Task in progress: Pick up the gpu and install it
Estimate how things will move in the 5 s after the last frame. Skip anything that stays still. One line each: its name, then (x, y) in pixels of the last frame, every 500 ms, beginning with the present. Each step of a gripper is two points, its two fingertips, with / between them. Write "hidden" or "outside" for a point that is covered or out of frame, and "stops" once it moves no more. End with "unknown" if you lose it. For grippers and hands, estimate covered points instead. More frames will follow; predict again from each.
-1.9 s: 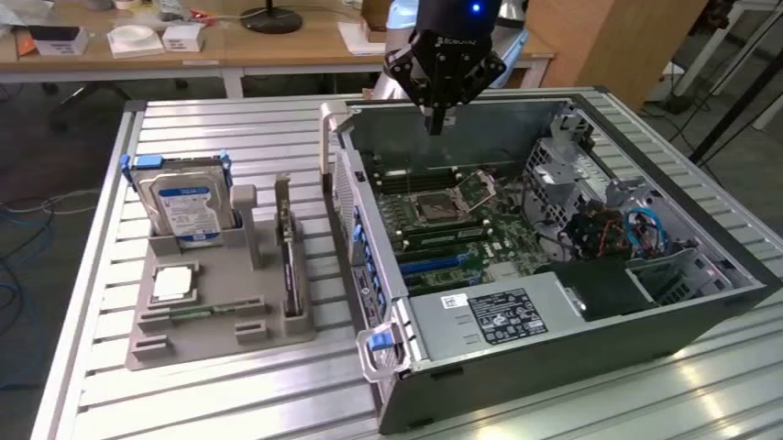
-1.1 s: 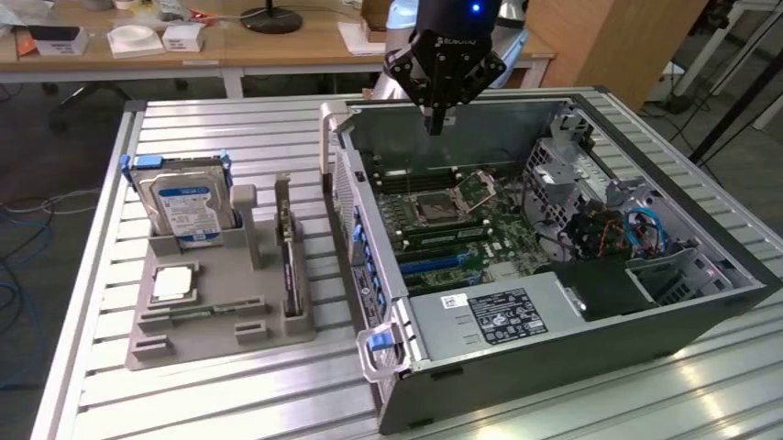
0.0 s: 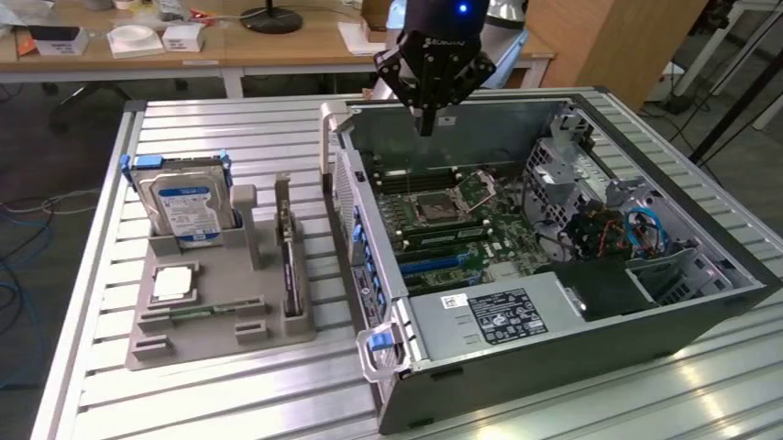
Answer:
gripper: (422, 133)/(421, 133) (416, 133)/(415, 133) (410, 134)/(410, 134) (404, 135)/(404, 135) (397, 136)/(396, 136) (386, 137)/(386, 137) (375, 138)/(374, 138) (366, 139)/(365, 139) (356, 140)/(355, 141) (346, 142)/(346, 142) (337, 143)/(336, 143)

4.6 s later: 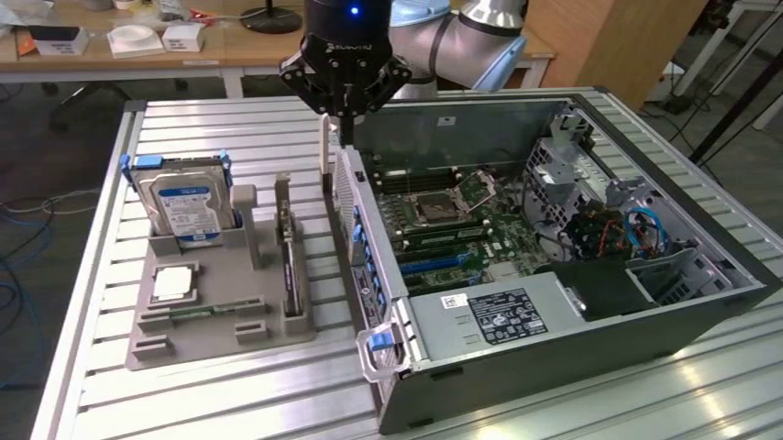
gripper: (344, 142)/(344, 142) (335, 143)/(335, 143) (326, 144)/(325, 144) (317, 145)/(316, 145) (307, 146)/(307, 146) (298, 147)/(297, 147) (289, 148)/(288, 148) (281, 149)/(281, 149) stops

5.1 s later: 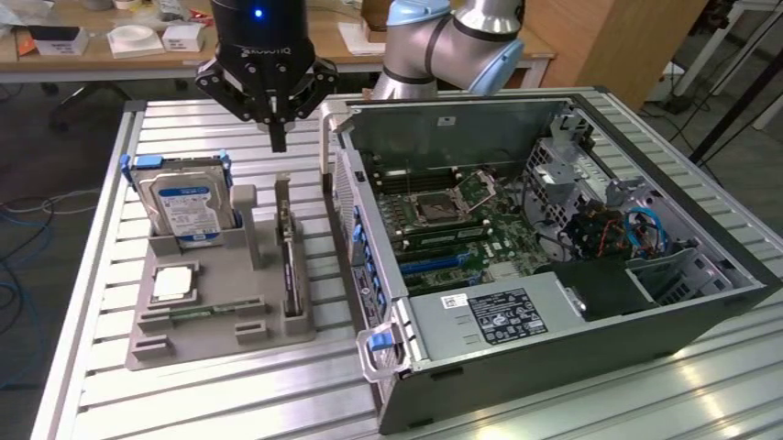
gripper: (279, 149)/(279, 150) (288, 149)/(270, 150) (291, 149)/(266, 150) (293, 148)/(265, 150) (295, 148)/(263, 150) (295, 148)/(263, 150) (295, 150)/(263, 152) (295, 155)/(264, 157) (296, 160)/(264, 161) (296, 165)/(265, 166) (297, 169)/(266, 171)

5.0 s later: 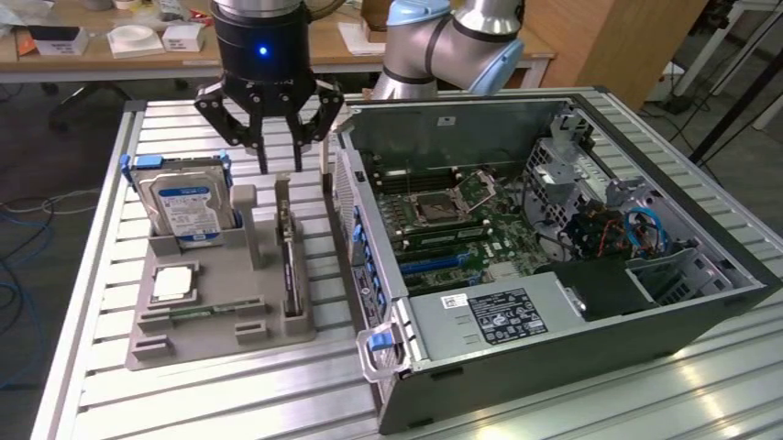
gripper: (297, 169)/(266, 171) (298, 174)/(267, 176) (299, 179)/(269, 181) (300, 185)/(270, 187) (301, 191)/(271, 194) (302, 198)/(272, 200) (303, 204)/(273, 207) (303, 211)/(274, 213) (304, 217)/(275, 219) (304, 224)/(276, 226) (305, 230)/(276, 233)

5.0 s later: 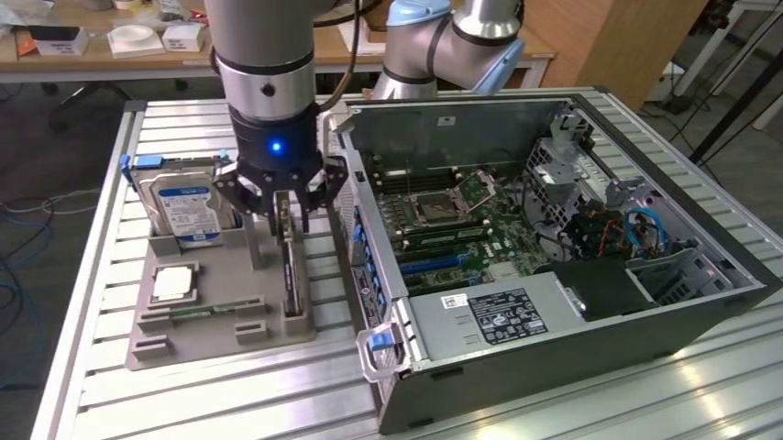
gripper: (305, 230)/(276, 233) (304, 236)/(276, 239) (302, 242)/(274, 245) (302, 248)/(274, 251) (302, 254)/(275, 257) (302, 260)/(275, 263) stops

